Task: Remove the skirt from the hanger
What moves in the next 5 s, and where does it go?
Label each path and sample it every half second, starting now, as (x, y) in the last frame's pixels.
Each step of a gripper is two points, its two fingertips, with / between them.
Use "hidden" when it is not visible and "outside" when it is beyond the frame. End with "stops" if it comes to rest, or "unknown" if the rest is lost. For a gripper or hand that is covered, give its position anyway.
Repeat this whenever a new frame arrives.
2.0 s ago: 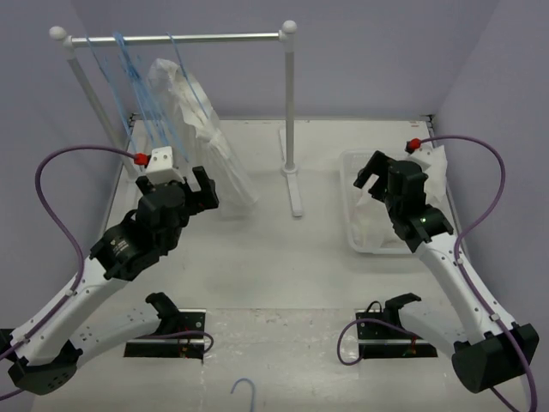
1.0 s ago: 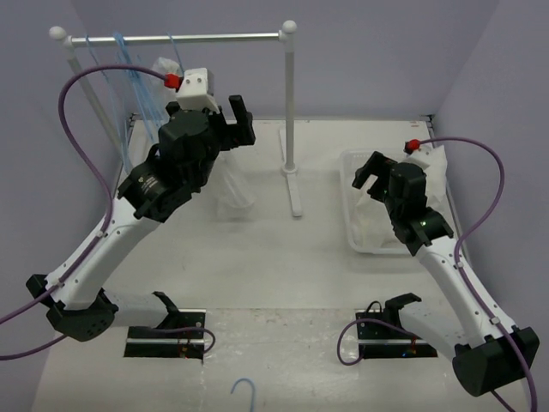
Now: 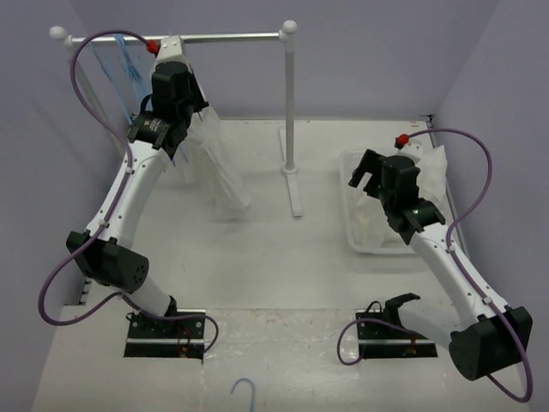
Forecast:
white skirt: (202, 144) (210, 136) (207, 129) (212, 178) (248, 202) (254, 200) (259, 198) (255, 201) (253, 207) (241, 189) (239, 187)
blue wire hanger: (188, 101) (189, 96) (182, 88) (196, 138) (227, 161) (235, 158) (238, 159) (231, 157) (220, 160) (221, 155) (204, 159)
robot's left gripper: (195, 91)/(197, 91) (198, 85)/(198, 85) (193, 83)/(193, 83) (205, 137)/(205, 137) (234, 151)/(234, 151) (238, 139)/(238, 139) (235, 138)/(235, 138) (225, 142)/(225, 142) (208, 136)/(208, 136) (225, 138)/(225, 138) (210, 138)/(210, 138)
robot's right gripper: (355, 171)/(385, 182) (353, 171)/(383, 181) (347, 170)/(377, 178) (325, 177)/(355, 175) (269, 232)/(286, 204) (257, 240)/(270, 214) (278, 228)/(278, 227) (282, 238)/(282, 238) (294, 254)/(294, 254) (274, 238)/(298, 223) (288, 224)/(315, 211)

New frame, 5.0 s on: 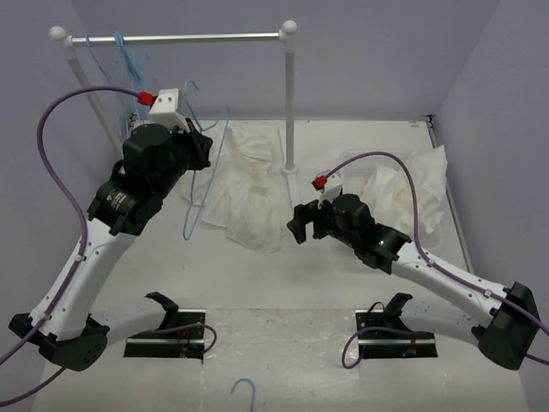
white skirt: (239, 187) (239, 187) (239, 187) (239, 187) (239, 187) (238, 186) (238, 186) (242, 190) (284, 188) (376, 146) (403, 133)
blue wire hanger: (203, 161) (210, 122) (206, 100) (206, 103) (214, 96) (206, 97) (208, 98) (204, 100) (207, 101) (202, 100) (199, 99)
robot's left gripper: (211, 140)/(211, 140) (218, 98)/(218, 98) (208, 71)/(208, 71) (200, 91)/(211, 91) (181, 106)/(217, 107) (171, 136)/(206, 140) (178, 141)/(212, 146) (161, 138)/(198, 141) (172, 136)/(206, 139) (175, 135)/(209, 138) (180, 134)/(213, 136)
robot's right gripper: (288, 224)/(314, 210) (293, 220)/(320, 208) (294, 217)/(321, 206) (286, 215)/(312, 202) (261, 207)/(285, 190) (242, 204)/(264, 191) (238, 193)/(256, 184) (259, 211)/(260, 210) (299, 145)/(300, 144) (414, 65)/(414, 65) (449, 55)/(450, 55)

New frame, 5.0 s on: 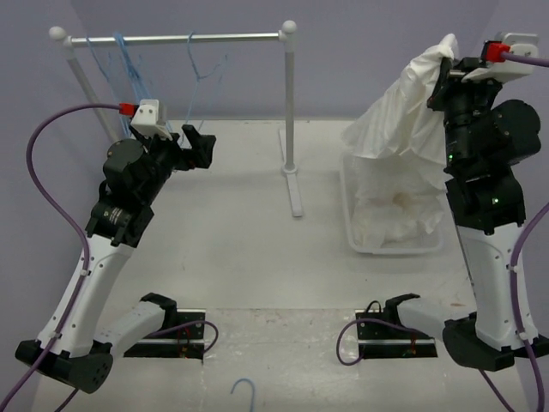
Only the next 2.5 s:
white skirt: (403, 133) (385, 184) (383, 193) (380, 197) stops
robot's left gripper: (180, 134)/(213, 136) (185, 135)/(218, 137) (184, 127)/(218, 129) (175, 108)/(211, 108) (156, 106)/(194, 100) (166, 138)/(201, 134)
robot's right gripper: (449, 55)/(449, 55) (421, 149)/(421, 149) (380, 198)/(381, 198) (369, 182)/(395, 196) (361, 153)/(389, 156) (365, 158)/(394, 164)

